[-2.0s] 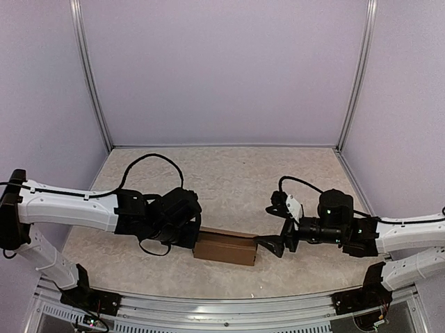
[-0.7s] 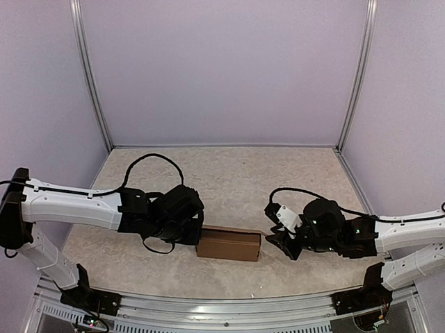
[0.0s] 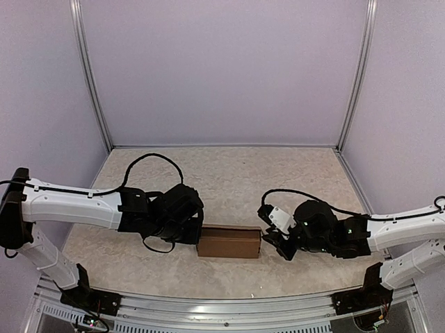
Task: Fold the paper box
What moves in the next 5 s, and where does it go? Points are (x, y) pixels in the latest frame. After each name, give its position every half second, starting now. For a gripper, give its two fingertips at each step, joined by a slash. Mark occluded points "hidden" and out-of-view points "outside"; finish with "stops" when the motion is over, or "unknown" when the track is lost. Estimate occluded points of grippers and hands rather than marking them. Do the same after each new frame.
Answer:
brown cardboard box: (229, 241) (229, 241) (230, 241) (231, 239) (231, 239) (233, 239) (234, 238) (235, 237) (236, 236) (239, 236) (240, 238)
robot's left gripper: (197, 234)/(197, 234) (197, 234)/(197, 234) (198, 234)/(198, 234) (198, 233)/(199, 233) (198, 233)/(198, 233) (200, 233)/(200, 233) (200, 233)/(200, 234) (200, 234)/(201, 234) (202, 233)/(202, 233) (205, 233)/(205, 234) (206, 233)/(206, 233)
robot's right gripper: (263, 238)/(267, 232) (262, 236)/(267, 229) (266, 231)/(269, 227) (266, 229)/(266, 229) (264, 229)/(264, 229) (267, 227)/(267, 227) (264, 225)/(264, 225) (264, 224)/(264, 224) (265, 223)/(265, 223) (268, 222)/(268, 222) (271, 225)/(271, 225)

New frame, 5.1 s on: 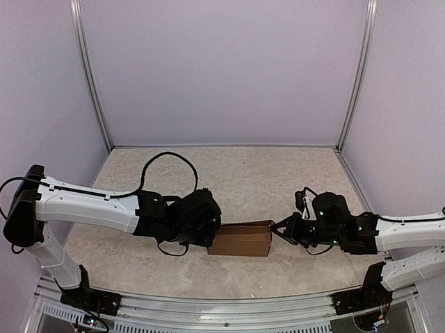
robot's right gripper: (272, 227)/(272, 227) (275, 228)/(275, 228) (274, 229)/(274, 229) (275, 229)/(275, 229) (275, 232)/(275, 232) (278, 235)/(278, 235) (278, 239)/(278, 239) (277, 239)/(286, 242) (293, 224)/(294, 224) (279, 220)/(279, 220) (267, 233)/(267, 233)

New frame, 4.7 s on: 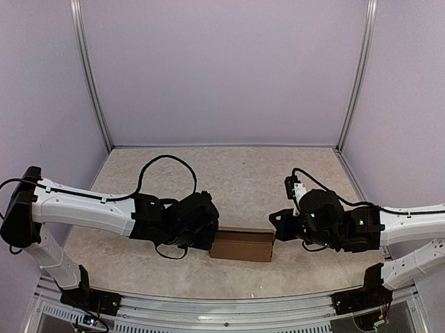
robot's left gripper: (208, 236)/(208, 236) (208, 236)/(209, 236) (204, 236)/(210, 237) (195, 236)/(215, 241) (195, 230)/(215, 235) (213, 210)/(213, 210) (229, 227)/(229, 227) (229, 241)/(229, 241) (229, 241)/(229, 241) (230, 242)/(230, 242) (228, 228)/(231, 228)
robot's right gripper: (271, 217)/(271, 217) (266, 234)/(266, 234) (266, 230)/(266, 230) (265, 234)/(265, 234) (264, 234)/(264, 234) (266, 223)/(266, 223) (265, 233)/(265, 233) (267, 245)/(267, 245) (270, 244)/(270, 244) (276, 252)/(276, 252) (276, 247)/(276, 247)

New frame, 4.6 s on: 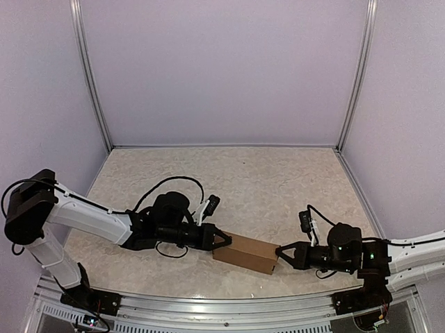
brown cardboard box: (245, 252) (245, 252) (245, 251) (245, 251) (244, 248) (241, 244) (238, 241) stops
robot's left gripper: (230, 241)/(230, 241) (224, 220)/(229, 220) (195, 211)/(195, 211) (201, 233)/(201, 233) (210, 240)/(210, 240) (208, 246)/(208, 246) (202, 246)/(202, 246) (196, 231)/(196, 231) (213, 230)/(213, 230) (214, 239)/(215, 239) (212, 237)/(212, 237)
robot's right gripper: (276, 251)/(276, 251) (276, 244)/(276, 244) (287, 239)/(287, 239) (289, 257)/(289, 257) (275, 254)/(275, 254) (273, 240)/(273, 240) (266, 231)/(266, 231) (278, 223)/(278, 223) stops

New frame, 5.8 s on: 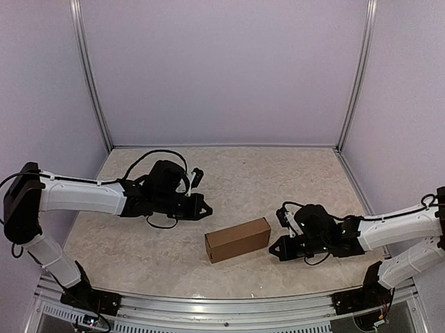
brown cardboard box: (238, 240) (235, 239) (223, 238) (218, 240) (222, 238) (217, 237) (213, 237) (213, 237) (214, 237) (217, 236) (218, 240)
robot's left gripper: (211, 212)/(211, 212) (217, 224)/(217, 224) (212, 236)/(212, 236) (206, 233)/(206, 233) (217, 228)/(217, 228) (228, 226)/(228, 226) (216, 215)/(216, 215) (188, 217)/(188, 217) (206, 228)/(206, 228) (219, 223)/(220, 223) (219, 225)/(219, 225)
robot's right gripper: (270, 250)/(270, 250) (253, 249)/(253, 249) (229, 237)/(229, 237) (227, 241)/(227, 241) (230, 250)/(230, 250) (237, 250)/(237, 250) (239, 249)/(239, 249) (237, 248)/(237, 248) (224, 244)/(224, 244) (225, 243)/(225, 243) (245, 240)/(245, 240)

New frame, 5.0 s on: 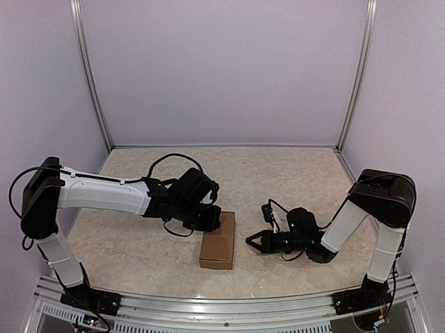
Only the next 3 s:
robot's left gripper: (219, 225)/(219, 225) (202, 197)/(208, 198) (160, 163)/(189, 164) (117, 144)/(145, 139) (97, 157)/(123, 152) (83, 148)/(108, 144) (79, 153)/(104, 149)
robot's right gripper: (247, 240)/(247, 240) (267, 217)/(273, 216) (274, 190)/(299, 186) (299, 158)/(326, 159) (325, 158)/(346, 165) (340, 152)/(361, 159) (334, 162)/(355, 167)

